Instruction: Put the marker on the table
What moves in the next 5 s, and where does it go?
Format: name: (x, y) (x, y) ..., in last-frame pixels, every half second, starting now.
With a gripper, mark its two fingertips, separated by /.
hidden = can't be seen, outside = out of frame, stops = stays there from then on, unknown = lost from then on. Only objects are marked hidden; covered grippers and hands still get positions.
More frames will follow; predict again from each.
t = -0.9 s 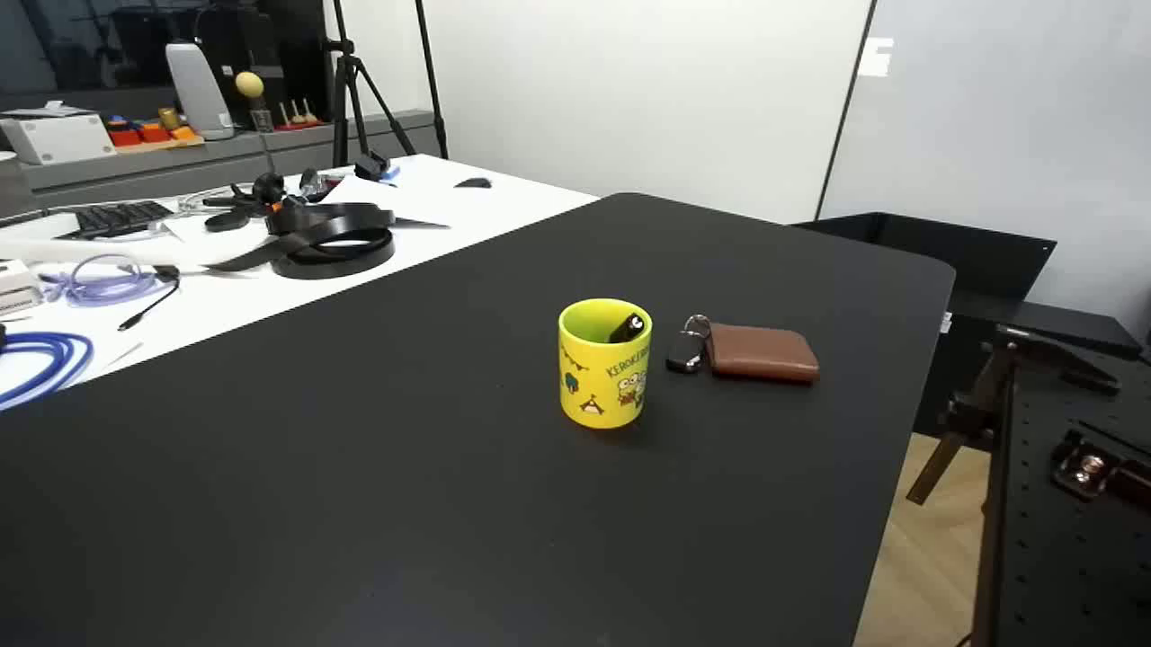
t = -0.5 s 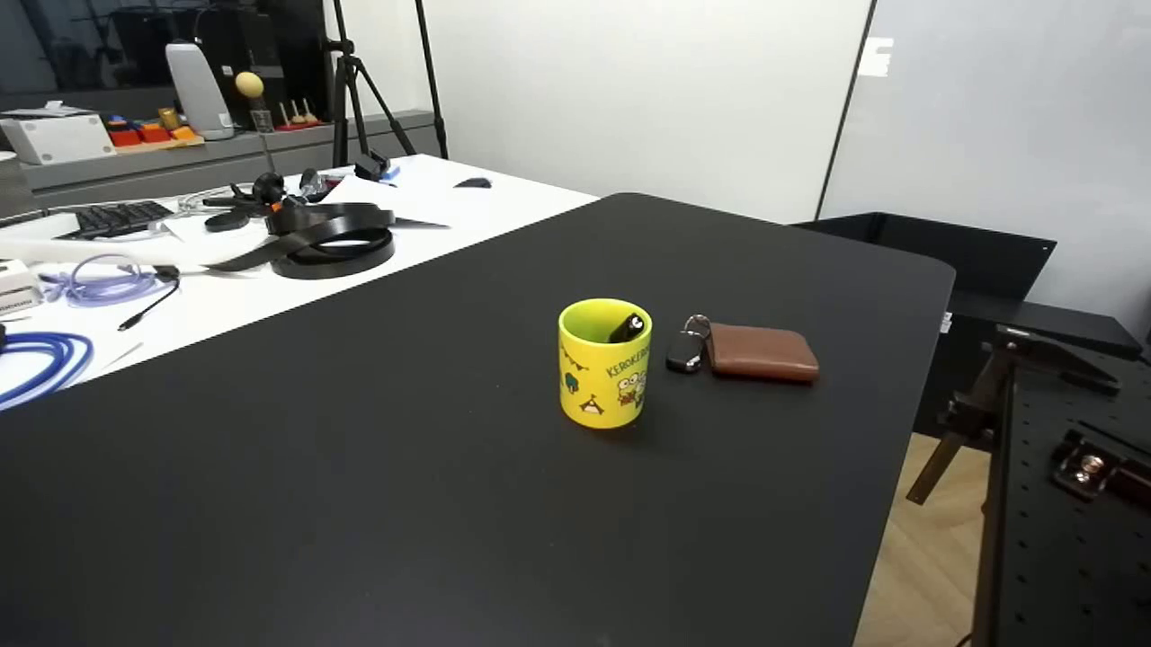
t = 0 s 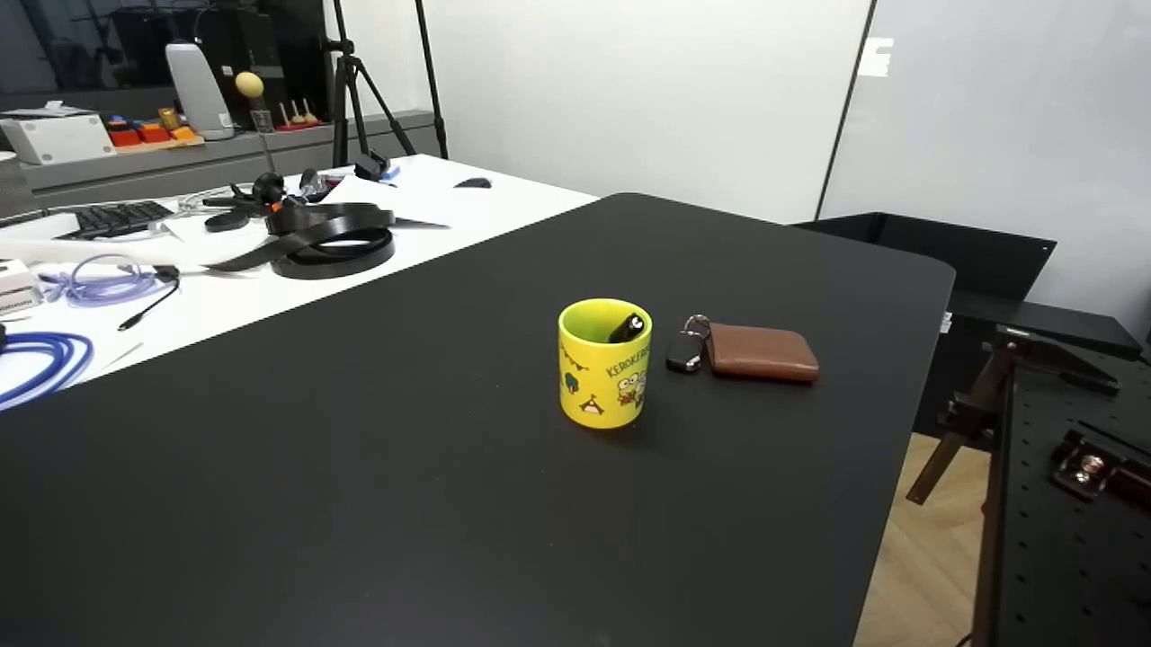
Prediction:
gripper: outside outside outside outside (664, 94)/(664, 137) (642, 197)/(644, 249) (649, 228)/(656, 282) (651, 248)/(665, 306) (652, 289)/(668, 340) (650, 323)/(656, 342) (631, 329)/(633, 338)

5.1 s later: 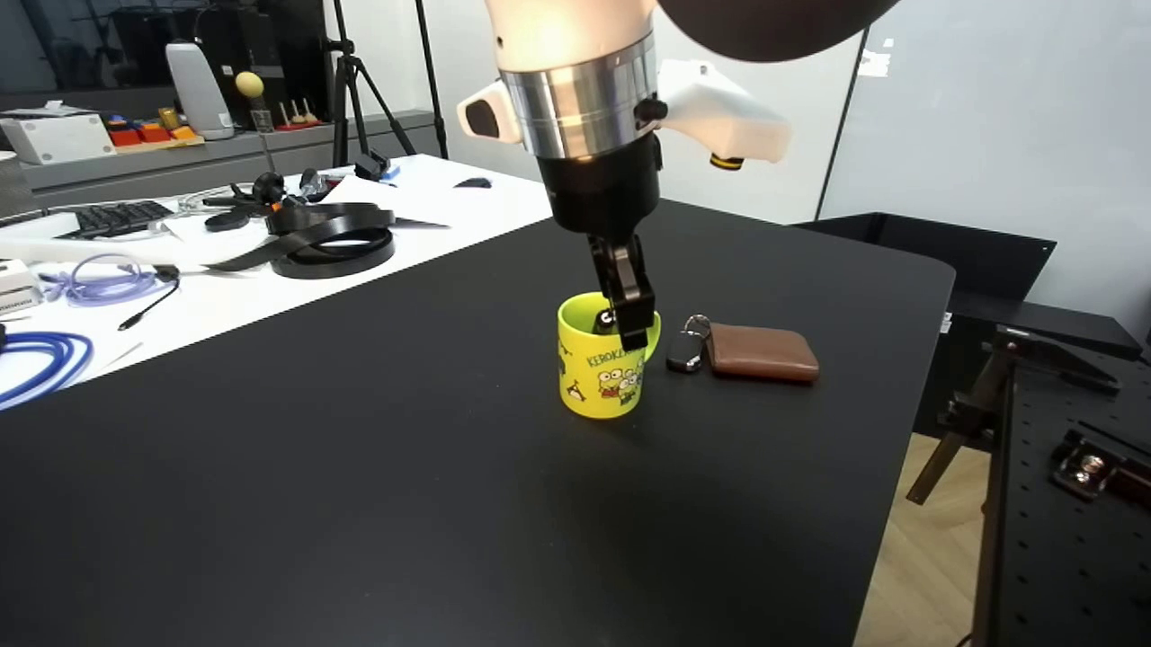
grey marker with black cap: (597, 352) (597, 352) (597, 352) (597, 352) (593, 345) (575, 306) (553, 269) (530, 233) (568, 311) (584, 363) (586, 380)
gripper: (626, 325)/(632, 344) (609, 298)/(628, 351) (606, 289)/(625, 343) (613, 309)/(619, 328) (604, 297)/(609, 313) (572, 245)/(577, 262) (530, 162)/(535, 180) (534, 152)/(539, 170) (584, 253)/(588, 269) (589, 298)/(594, 315) (593, 313)/(600, 337)

